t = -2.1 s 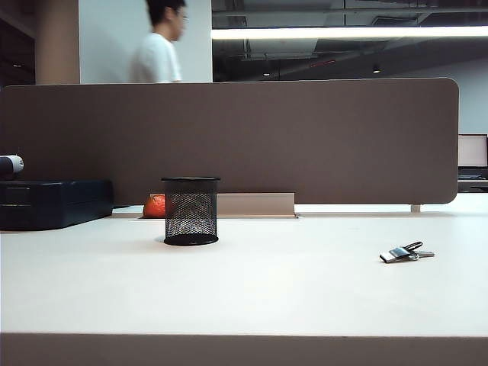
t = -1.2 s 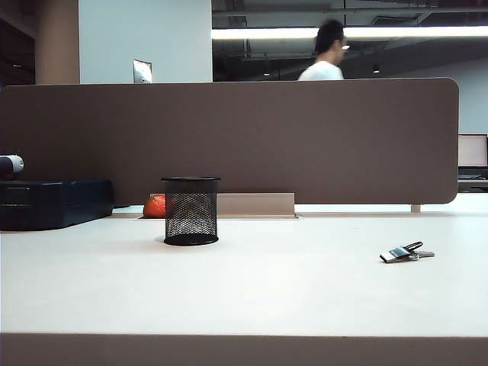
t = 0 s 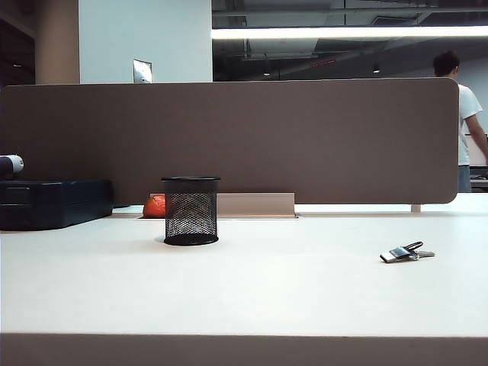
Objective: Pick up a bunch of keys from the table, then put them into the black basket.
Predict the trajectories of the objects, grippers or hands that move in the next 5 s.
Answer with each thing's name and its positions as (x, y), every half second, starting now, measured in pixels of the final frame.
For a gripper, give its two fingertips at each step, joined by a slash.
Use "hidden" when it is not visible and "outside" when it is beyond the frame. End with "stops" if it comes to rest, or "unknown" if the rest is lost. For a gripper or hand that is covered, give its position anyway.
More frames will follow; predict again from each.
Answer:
robot's right gripper: outside outside outside outside (446, 62)/outside (415, 134)/(486, 168) (387, 184)/(455, 215) (377, 232)/(446, 261) (378, 228)/(438, 251) (392, 246)/(428, 259) (410, 257)/(415, 259)

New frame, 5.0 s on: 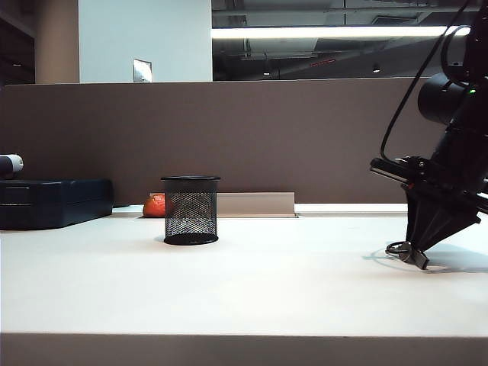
bunch of keys with silver fob: (407, 255) (403, 251) (374, 222) (330, 181) (288, 140) (251, 131) (226, 136) (198, 139) (195, 174) (199, 224) (203, 224)
robot's right gripper: (409, 257)/(414, 259) (411, 257)/(415, 259) (386, 208)/(390, 210) (339, 169)/(343, 170) (290, 121)/(293, 122) (259, 100)/(262, 102) (230, 117)/(233, 119) (202, 119)/(205, 121) (195, 150)/(197, 152) (187, 146)/(211, 166) (185, 145)/(209, 165)

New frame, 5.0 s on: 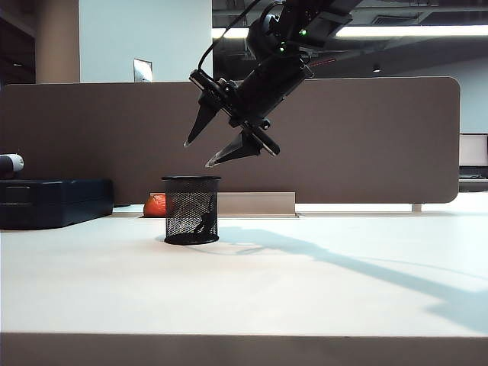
robot's right gripper: (185, 145)/(209, 165) (196, 135)/(201, 140) (234, 117)/(236, 118) (304, 58)/(306, 59) (373, 43)/(376, 44) (445, 30)/(448, 31) outside outside outside outside outside

